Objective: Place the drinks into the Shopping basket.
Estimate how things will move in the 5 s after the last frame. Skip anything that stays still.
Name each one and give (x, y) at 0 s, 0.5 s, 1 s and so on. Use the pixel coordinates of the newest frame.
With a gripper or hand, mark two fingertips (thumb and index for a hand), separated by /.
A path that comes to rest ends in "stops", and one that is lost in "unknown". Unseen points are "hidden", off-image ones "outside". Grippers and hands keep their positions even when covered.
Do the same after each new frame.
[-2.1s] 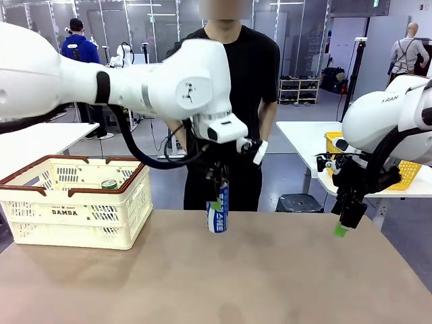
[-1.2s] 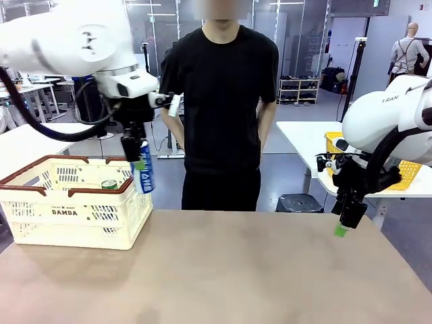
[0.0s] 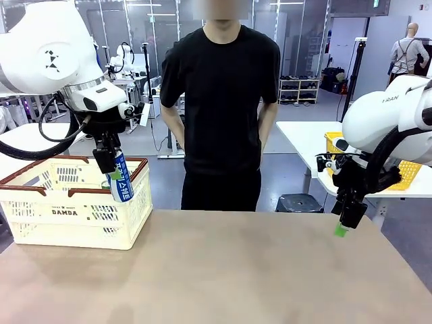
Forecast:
blue and white drink can: (119, 176) (107, 157) (90, 146) (74, 151) (61, 160) (57, 169) (58, 169) (58, 178) (62, 195) (65, 206) (67, 211)
hand on the left: outside outside outside outside outside (157, 171)/(156, 178) (153, 197)/(151, 202) (146, 194)/(144, 200) outside outside outside
hand on the right: outside (248, 167)/(248, 173) (242, 168)/(240, 174) (233, 170)/(233, 175) (230, 173)/(230, 178) (235, 187)/(236, 190) (234, 196)/(237, 199) (233, 194)/(234, 198) (227, 194)/(226, 197) stops
robot's left gripper: (118, 180)/(121, 168) (107, 158)/(108, 148) (93, 147)/(93, 139) (70, 150)/(72, 143) (60, 160)/(65, 153) (56, 170)/(60, 163) (58, 170)/(62, 162) (60, 181)/(59, 175) (67, 196)/(61, 190) (71, 204)/(62, 199) (75, 209)/(63, 205)

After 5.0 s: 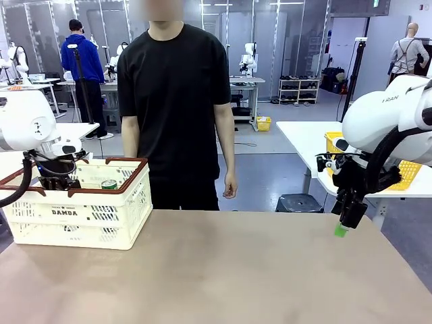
blue and white drink can: (67, 211) (70, 217) (73, 219) stops
robot's left gripper: (75, 209)/(63, 205) (76, 215)/(64, 212) (78, 216)/(66, 214) (81, 216)/(69, 214) (83, 214)/(69, 210) (84, 210)/(67, 205) (82, 199)/(65, 193) (82, 200)/(65, 194) (82, 200)/(65, 194) (76, 189)/(59, 181) (62, 159)/(46, 149)

